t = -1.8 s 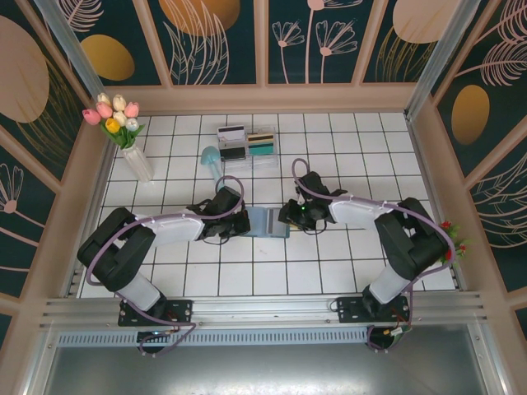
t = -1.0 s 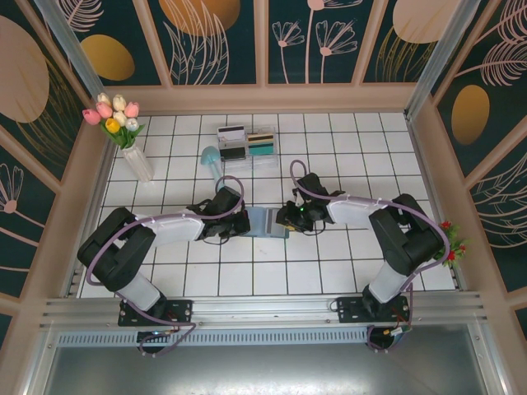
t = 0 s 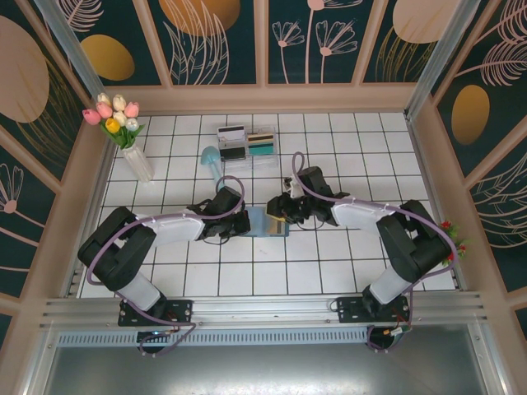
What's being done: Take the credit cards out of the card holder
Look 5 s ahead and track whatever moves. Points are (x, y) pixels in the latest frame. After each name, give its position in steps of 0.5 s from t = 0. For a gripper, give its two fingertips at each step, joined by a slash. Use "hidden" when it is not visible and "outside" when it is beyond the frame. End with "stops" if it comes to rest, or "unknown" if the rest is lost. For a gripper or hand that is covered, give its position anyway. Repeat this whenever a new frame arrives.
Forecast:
black credit card: (266, 221) (263, 220) (259, 219) (259, 219) (259, 219) (259, 220) (264, 220) (274, 215) (279, 198) (272, 174) (266, 171)
robot's left gripper: (247, 228)/(247, 227) (247, 227)/(247, 227) (239, 224)/(239, 224) (249, 217)/(249, 216) (247, 221)/(247, 221) (247, 223)/(247, 222) (246, 223)/(247, 223) (247, 223)/(247, 222) (244, 198)/(257, 195) (239, 186)/(256, 177) (256, 178)/(262, 173)
robot's right gripper: (266, 212)/(271, 215) (256, 213)/(262, 217) (255, 214)/(261, 218) (262, 209)/(269, 212) (268, 215)/(273, 218) (265, 217)/(268, 219) (269, 218)/(269, 219) (280, 213)/(281, 213) (286, 197)/(287, 197) (281, 174)/(281, 175) (272, 171)/(272, 172)

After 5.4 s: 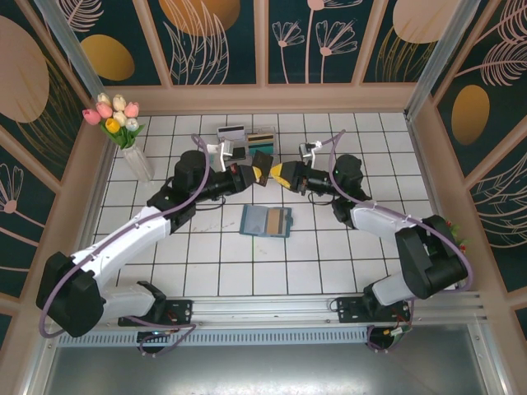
black credit card: (261, 168) hidden hidden hidden hidden hidden hidden hidden hidden hidden (234, 148)
robot's left gripper: (258, 172)/(258, 172) (245, 147)/(245, 147) (240, 151)/(240, 151) (232, 152)/(232, 153) (232, 148)/(232, 148) (232, 152)/(232, 152) (228, 149)/(228, 152) (229, 148)/(229, 150) (229, 145)/(230, 149) (227, 144)/(229, 150) (227, 141)/(229, 147)
robot's right gripper: (272, 170)/(272, 173) (301, 167)/(305, 174) (307, 169)/(315, 180) stops

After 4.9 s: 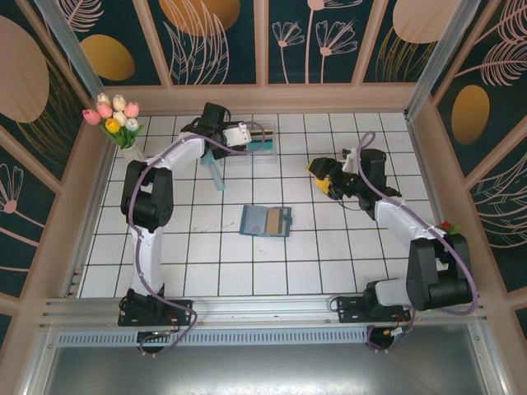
black credit card: (234, 148) (234, 148) (234, 147) (233, 147) (233, 147) (235, 149) (239, 158) (241, 167) stops
clear acrylic card organizer: (248, 143) (248, 143) (248, 143) (248, 143) (248, 143) (250, 145) (254, 153) (256, 161) stops
robot's left gripper: (227, 141)/(229, 148) (225, 125)/(232, 135) (204, 143)/(230, 140) (205, 134)/(226, 123) (214, 138)/(234, 127) (220, 139)/(238, 129) (226, 150)/(245, 141) (225, 160)/(246, 152) (216, 176)/(233, 169) (231, 211)/(237, 208) (244, 216)/(247, 215)
robot's right gripper: (307, 168)/(315, 181) (305, 171)/(315, 184) (286, 161)/(299, 171) (273, 144)/(289, 157) (266, 132)/(280, 144) (264, 133)/(277, 144) (271, 149)/(283, 161) (280, 152)/(295, 164) (272, 171)/(287, 179) (264, 211)/(271, 214) (265, 221)/(273, 223)

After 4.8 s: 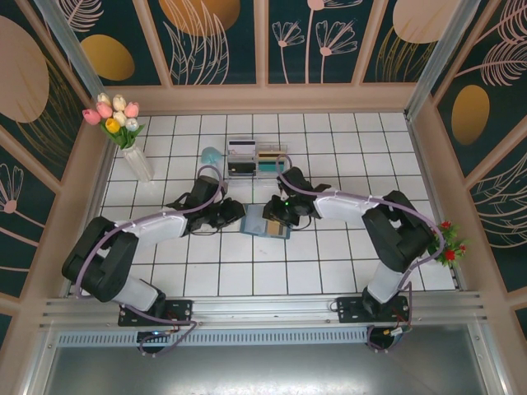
robot's left gripper: (240, 216)/(244, 213) (247, 218)/(249, 218) (246, 219)/(247, 219) (250, 218)/(252, 217) (252, 221)/(253, 221) (257, 220)/(257, 220) (266, 215)/(268, 214) (274, 215)/(277, 214) (254, 213)/(254, 213) (253, 218)/(253, 218) (252, 222)/(252, 221)
robot's right gripper: (265, 217)/(271, 220) (261, 218)/(274, 221) (265, 220)/(275, 221) (268, 220)/(275, 221) (269, 220)/(275, 221) (269, 217)/(274, 219) (274, 197)/(284, 201) (285, 189)/(297, 195) (269, 207)/(275, 210) (267, 214)/(272, 217) (268, 219)/(272, 222)

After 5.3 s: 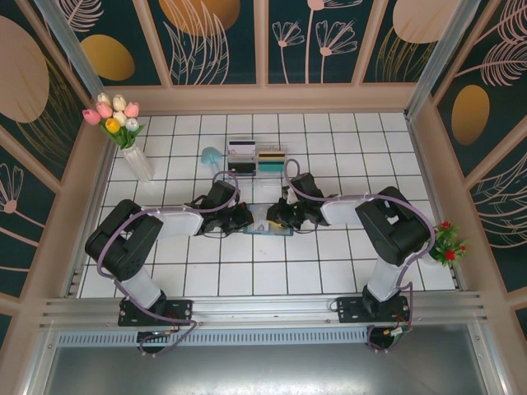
white credit card: (260, 218) (262, 219) (264, 219) (266, 220) (272, 219) (278, 212) (270, 196) (264, 183) (258, 170) (250, 160) (245, 158)
robot's left gripper: (252, 222)/(252, 222) (251, 222)/(251, 222) (251, 222)/(251, 222) (251, 223)/(251, 222) (251, 222)/(251, 222) (249, 215)/(257, 211) (246, 186)/(257, 180) (260, 177)/(262, 175) (253, 159)/(253, 159) (239, 148)/(239, 147) (237, 151)/(237, 150)
robot's right gripper: (266, 219)/(269, 221) (269, 221)/(270, 221) (273, 221)/(275, 222) (269, 222)/(272, 223) (280, 219)/(280, 219) (289, 210)/(289, 211) (277, 191)/(277, 191) (272, 189)/(272, 189) (264, 175)/(267, 180) (255, 163)/(255, 167) (253, 163)/(253, 163)

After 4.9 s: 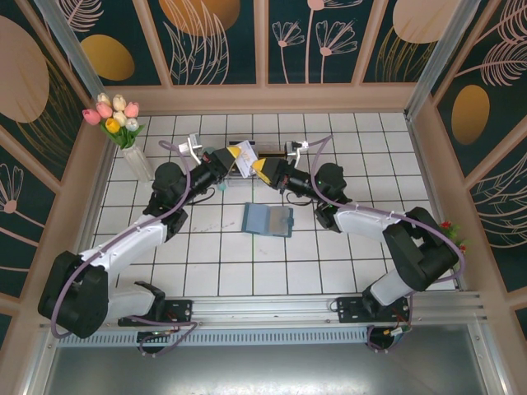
white credit card: (245, 159) (245, 153) (248, 143) (246, 143) (244, 145) stops
robot's left gripper: (238, 151)/(238, 150) (216, 162)/(228, 149) (192, 204)/(208, 185) (197, 207)/(212, 189) (200, 213)/(215, 194) (202, 213)/(216, 195) (202, 213)/(217, 195) (202, 213)/(217, 195) (201, 210)/(217, 194) (212, 211)/(230, 200) (236, 211)/(248, 206)
robot's right gripper: (254, 164)/(254, 165) (253, 158)/(253, 158) (256, 146)/(256, 146) (254, 143)/(254, 142) (253, 142)/(253, 142) (249, 143)/(249, 143) (248, 147)/(248, 145) (248, 150)/(249, 142) (253, 135)/(257, 124) (279, 158)/(292, 158) (276, 209)/(290, 216)

